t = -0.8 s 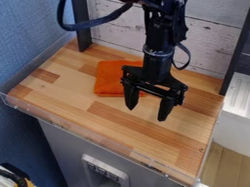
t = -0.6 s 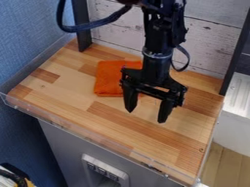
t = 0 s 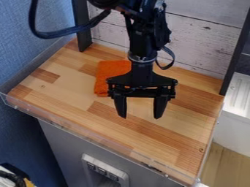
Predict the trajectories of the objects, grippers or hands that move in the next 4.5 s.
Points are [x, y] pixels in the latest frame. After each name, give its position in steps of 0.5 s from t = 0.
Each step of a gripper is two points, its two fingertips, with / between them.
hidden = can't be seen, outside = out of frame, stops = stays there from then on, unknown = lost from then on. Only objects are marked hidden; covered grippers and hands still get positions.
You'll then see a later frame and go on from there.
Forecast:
folded orange cloth: [120, 78] [120, 78] [120, 78] [120, 78] [120, 78] [120, 78] [121, 75] stops
black robot gripper: [124, 118]/[157, 118] [123, 117]/[152, 112] [126, 121]/[143, 118] [128, 124]/[135, 123] [126, 118]/[130, 117] [124, 108]/[128, 109] [124, 95]/[130, 96] [124, 78]/[137, 81] [115, 67]/[138, 74] [106, 61]/[134, 71]

